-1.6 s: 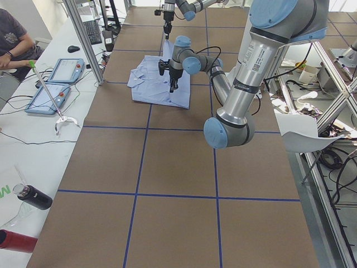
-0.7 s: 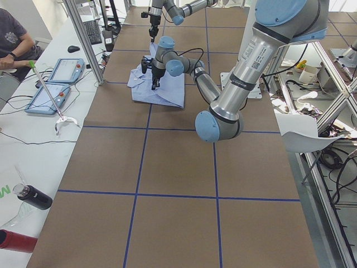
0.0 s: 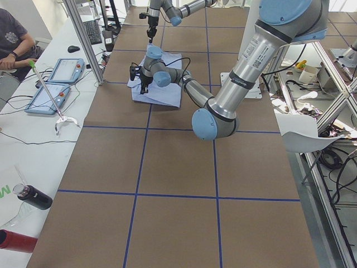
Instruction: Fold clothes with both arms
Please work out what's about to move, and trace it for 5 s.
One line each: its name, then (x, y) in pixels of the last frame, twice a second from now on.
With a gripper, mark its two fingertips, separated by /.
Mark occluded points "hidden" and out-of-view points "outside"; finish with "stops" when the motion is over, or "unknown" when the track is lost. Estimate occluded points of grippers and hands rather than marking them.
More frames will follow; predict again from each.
robot's left gripper: (142, 94)/(142, 93) (137, 97)/(137, 97) (136, 99)/(136, 98) (136, 100)/(136, 99) (136, 100)/(136, 97) (136, 104)/(136, 93) (139, 98)/(138, 86) (140, 94)/(139, 82) stops
robot's right gripper: (151, 43)/(151, 43) (147, 45)/(147, 45) (145, 46)/(145, 46) (145, 47)/(145, 47) (144, 47)/(145, 47) (142, 46)/(146, 44) (150, 46)/(154, 44) (163, 53)/(166, 50) (167, 55)/(169, 53) (169, 56)/(172, 53) (171, 57)/(172, 56)

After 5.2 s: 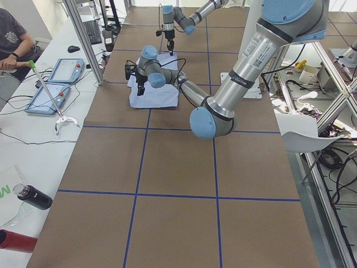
light blue shirt: (154, 82) (162, 78) (170, 74) (177, 72) (183, 69) (190, 67) stops
robot's left gripper: (139, 95)/(138, 83) (138, 95)/(137, 83) (139, 96)/(138, 84) (139, 95)/(138, 83) (139, 95)/(138, 83) (152, 91)/(152, 78) (176, 83)/(172, 71) (186, 90)/(180, 80) (189, 94)/(184, 84) (192, 96)/(187, 86) (191, 94)/(188, 88)
robot's right gripper: (172, 56)/(172, 56) (180, 50)/(180, 50) (195, 47)/(195, 47) (216, 44)/(216, 44) (222, 42)/(222, 42) (195, 42)/(195, 42) (180, 38)/(181, 38) stops

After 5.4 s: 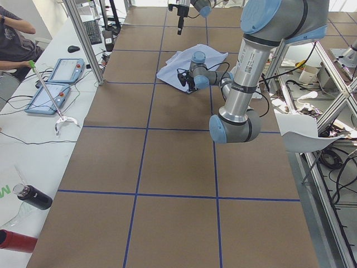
light blue shirt: (191, 67) (190, 68) (186, 70) (182, 73) (177, 76) (173, 78) (170, 78) (167, 78) (165, 79) stops
robot's left gripper: (190, 92)/(189, 89) (186, 90)/(186, 90) (169, 90)/(169, 90) (157, 87)/(157, 87) (147, 87)/(147, 87) (136, 85)/(136, 85) (131, 81)/(131, 81) (129, 82)/(129, 82) (129, 84)/(128, 77) (136, 90)/(134, 77) (157, 86)/(154, 74)

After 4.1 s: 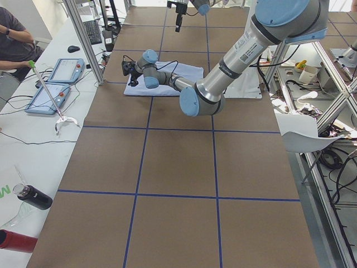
robot's left gripper: (129, 85)/(128, 75) (140, 91)/(138, 78) (165, 85)/(161, 73) (196, 86)/(191, 75) (202, 94)/(197, 85) (204, 95)/(200, 87) (203, 92)/(201, 89) (201, 92)/(200, 90) (198, 90)/(198, 90) stops
robot's right gripper: (177, 33)/(178, 33) (176, 33)/(177, 33) (180, 36)/(181, 35) (181, 36)/(182, 35) (182, 36)/(183, 35) (181, 36)/(183, 35) (181, 34)/(182, 33) (180, 34)/(182, 33) (181, 40)/(184, 38) (185, 52)/(189, 48) (190, 60)/(193, 55)

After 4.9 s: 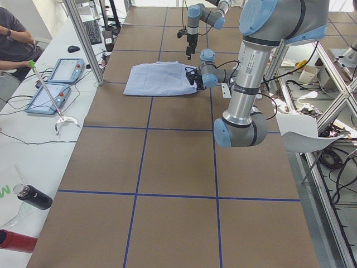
robot's right gripper: (189, 60)/(193, 54) (193, 65)/(198, 59) (196, 69)/(202, 64) (198, 71)/(204, 66) (198, 71)/(204, 66) (198, 72)/(204, 67) (198, 72)/(204, 67) (199, 72)/(202, 69) (199, 71)/(200, 70) (198, 72)/(199, 71) (197, 73)/(201, 68)

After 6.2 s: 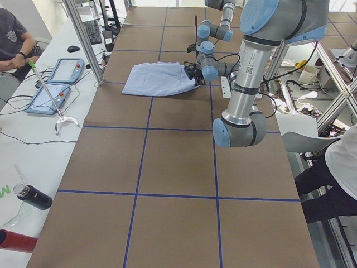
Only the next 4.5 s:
light blue shirt: (161, 79) (162, 79) (164, 78) (166, 78) (173, 79) (180, 80) (188, 81) (185, 82) (182, 83) (179, 84)
robot's left gripper: (196, 85)/(196, 85) (196, 85)/(196, 85) (196, 84)/(196, 84) (200, 85)/(200, 85) (215, 81)/(215, 81) (226, 77)/(226, 76) (220, 71)/(220, 71) (205, 75)/(205, 75) (193, 80)/(193, 80) (182, 87)/(182, 86)
robot's right gripper: (198, 74)/(202, 70) (199, 72)/(199, 72) (201, 70)/(201, 69) (206, 64)/(206, 64) (211, 60)/(212, 59) (218, 52)/(218, 52) (209, 49)/(209, 49) (194, 50)/(194, 50) (183, 55)/(183, 55) (176, 60)/(176, 60)

